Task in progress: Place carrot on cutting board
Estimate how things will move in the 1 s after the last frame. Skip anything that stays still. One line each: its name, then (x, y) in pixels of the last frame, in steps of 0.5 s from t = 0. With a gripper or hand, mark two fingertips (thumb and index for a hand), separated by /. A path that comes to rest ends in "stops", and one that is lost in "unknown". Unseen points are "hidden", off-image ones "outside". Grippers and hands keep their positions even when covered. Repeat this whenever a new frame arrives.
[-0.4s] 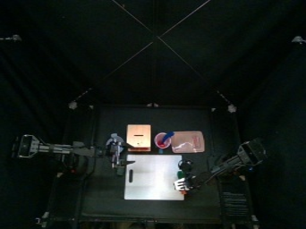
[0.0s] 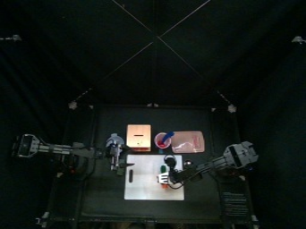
orange carrot with green top: (164, 177) (154, 176) (157, 175)
left gripper: (133, 150)/(134, 164) (134, 156)/(132, 170) (133, 156)/(132, 171)
right robot hand: (163, 177)/(158, 175) (153, 176)/(147, 174) (154, 175)/(149, 173)

